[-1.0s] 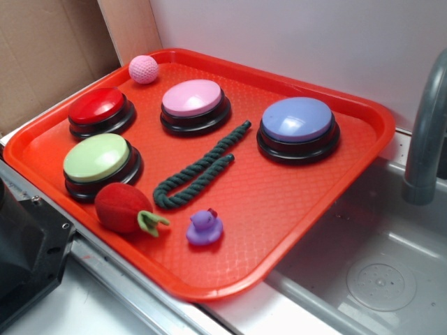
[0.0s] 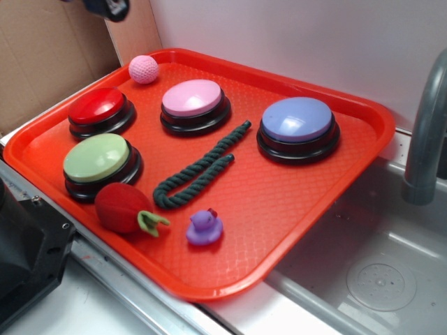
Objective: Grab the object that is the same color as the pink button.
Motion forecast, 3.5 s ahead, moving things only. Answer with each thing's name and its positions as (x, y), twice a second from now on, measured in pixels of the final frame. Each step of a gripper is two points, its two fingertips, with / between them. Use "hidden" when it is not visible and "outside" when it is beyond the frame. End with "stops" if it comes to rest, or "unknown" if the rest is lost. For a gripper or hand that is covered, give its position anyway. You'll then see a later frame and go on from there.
pink golf ball: (143, 70) (143, 70) (143, 70) (143, 70) (143, 70) (141, 65) (133, 41) (132, 23)
robot's right gripper: outside/(109, 15) (100, 31)/(140, 45) (114, 38)/(152, 52) (112, 43)/(149, 56) (130, 74)/(164, 85) (128, 72)/(152, 81) (126, 42)/(147, 52) (118, 13)/(138, 24)

